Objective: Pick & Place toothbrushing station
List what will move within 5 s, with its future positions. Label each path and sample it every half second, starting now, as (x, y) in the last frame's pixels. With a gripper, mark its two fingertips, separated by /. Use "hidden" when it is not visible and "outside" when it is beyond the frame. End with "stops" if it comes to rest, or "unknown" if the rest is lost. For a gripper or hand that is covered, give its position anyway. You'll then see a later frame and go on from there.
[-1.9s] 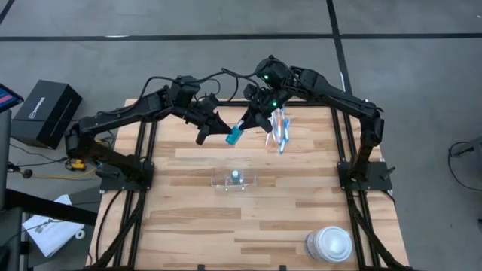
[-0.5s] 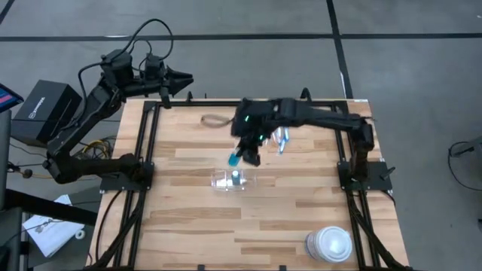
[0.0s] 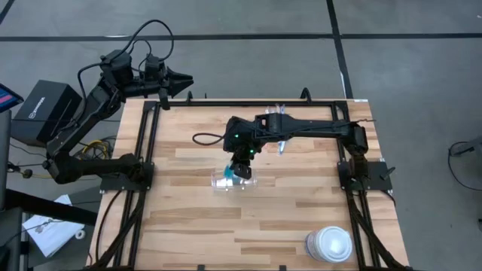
teal toothpaste tube: (230, 169) (233, 174) (233, 173) (233, 174) (233, 178) stops
robot's right gripper: (231, 167)/(231, 163) (234, 173)/(234, 170) (233, 175)/(234, 171) (233, 170)/(234, 167) (233, 178)/(234, 175) (233, 176)/(234, 172) (234, 179)/(235, 175) (231, 177)/(233, 173) (231, 175)/(232, 171) (231, 176)/(232, 172) (231, 179)/(233, 174)

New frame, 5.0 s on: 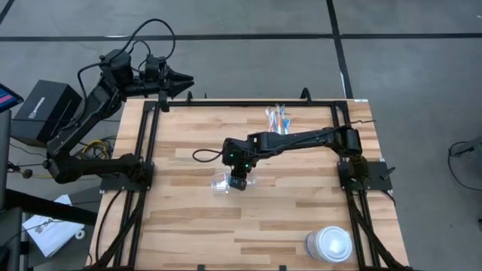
robot's left gripper: (193, 78)/(194, 82) (193, 78)/(193, 82) (193, 78)/(193, 82) (196, 82)/(196, 85) (219, 105)/(220, 108) (231, 109)/(233, 111) stops
robot's right gripper: (231, 179)/(233, 174) (230, 180)/(232, 173) (222, 172)/(224, 165) (216, 140)/(218, 133) (254, 103)/(259, 99) (264, 100)/(270, 97) (268, 118)/(273, 115) (268, 116)/(274, 115) (269, 119)/(275, 119) (270, 119)/(275, 119) (263, 127)/(269, 128)

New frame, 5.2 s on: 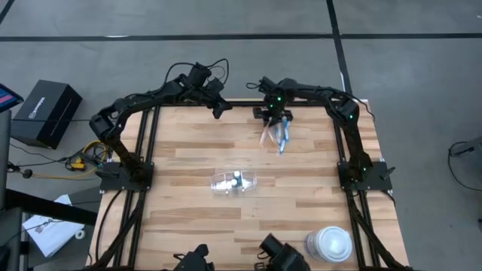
pink toothbrush: (267, 128) (265, 121) (247, 87) (237, 85) (227, 85) (218, 85) (212, 86) (209, 87) (209, 87) (209, 87) (204, 86)
robot's left gripper: (231, 106)/(232, 108) (231, 106)/(232, 108) (232, 99)/(233, 100) (219, 66)/(220, 68) (212, 67)/(212, 69) (211, 63)/(210, 65) (212, 66)/(211, 67) (214, 69)/(212, 71) (215, 70)/(213, 72) (214, 70)/(214, 71) (210, 68)/(210, 69)
robot's right gripper: (265, 126)/(268, 126) (264, 116)/(264, 116) (247, 83)/(248, 83) (236, 81)/(236, 81) (220, 81)/(220, 81) (218, 80)/(218, 80) (212, 82)/(212, 82) (212, 83)/(212, 83) (211, 83)/(211, 83) (210, 84)/(210, 84) (212, 78)/(214, 75)

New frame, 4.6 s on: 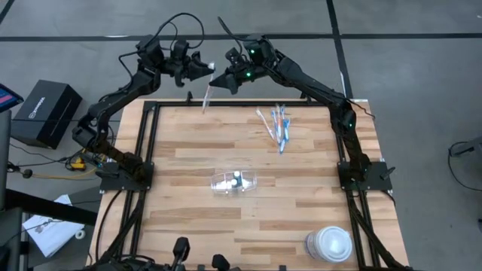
pink toothbrush: (209, 87) (202, 86) (196, 85) (201, 113) (211, 150) (215, 166) (217, 174) (220, 180) (221, 180) (221, 178) (222, 175)
robot's left gripper: (214, 70)/(214, 71) (207, 66)/(207, 67) (196, 58)/(196, 60) (199, 96)/(199, 97) (213, 138)/(214, 139) (218, 157)/(218, 159) (219, 164)/(219, 165) (225, 170)/(225, 172) (226, 172)/(226, 175) (226, 168)/(225, 175) (218, 147)/(218, 156)
robot's right gripper: (210, 84)/(210, 84) (216, 72)/(219, 69) (238, 58)/(241, 55) (249, 50)/(251, 46) (250, 55)/(251, 49) (245, 58)/(245, 52) (241, 63)/(241, 57) (240, 65)/(240, 59) (240, 67)/(240, 61) (240, 68)/(240, 61) (240, 61)/(240, 53)

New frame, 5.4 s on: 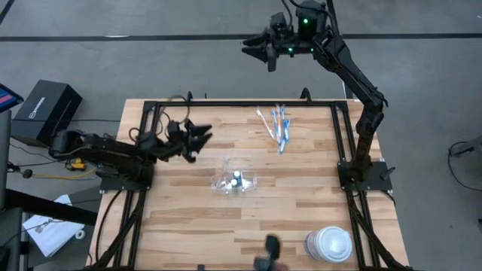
robot's left gripper: (212, 125)/(212, 132) (210, 105)/(211, 109) (212, 106)/(212, 111) (214, 109)/(213, 112) stops
robot's right gripper: (243, 48)/(244, 43) (267, 69)/(272, 66) (263, 97)/(268, 96) (263, 110)/(268, 110) (262, 125)/(268, 124) (262, 110)/(267, 110) (264, 105)/(266, 105) (261, 109)/(261, 109) (262, 109)/(262, 109) (268, 117)/(268, 117) (255, 123)/(255, 123)

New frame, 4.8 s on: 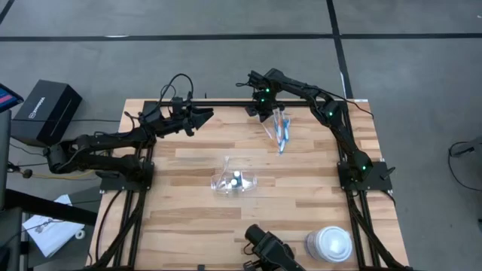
orange and white toothbrush: (263, 125) (261, 126) (261, 126) (261, 126) (261, 126) (261, 126) (261, 126) (259, 126) (248, 105) (230, 86) (216, 80)
robot's left gripper: (214, 109)/(214, 113) (214, 110)/(214, 114) (214, 110)/(214, 114) (214, 110)/(214, 114) (214, 111)/(214, 114) (214, 111)/(214, 114) (214, 111)/(214, 114) (214, 111)/(214, 115) (212, 107)/(213, 110) (200, 85)/(200, 88) (190, 62)/(190, 66)
robot's right gripper: (261, 122)/(261, 122) (247, 111)/(247, 111) (256, 111)/(261, 110) (259, 122)/(263, 121) (257, 121)/(261, 119) (255, 122)/(259, 121) (257, 124)/(261, 123) (258, 123)/(258, 123) (246, 102)/(246, 102) (228, 78)/(228, 78) (215, 73)/(215, 73)

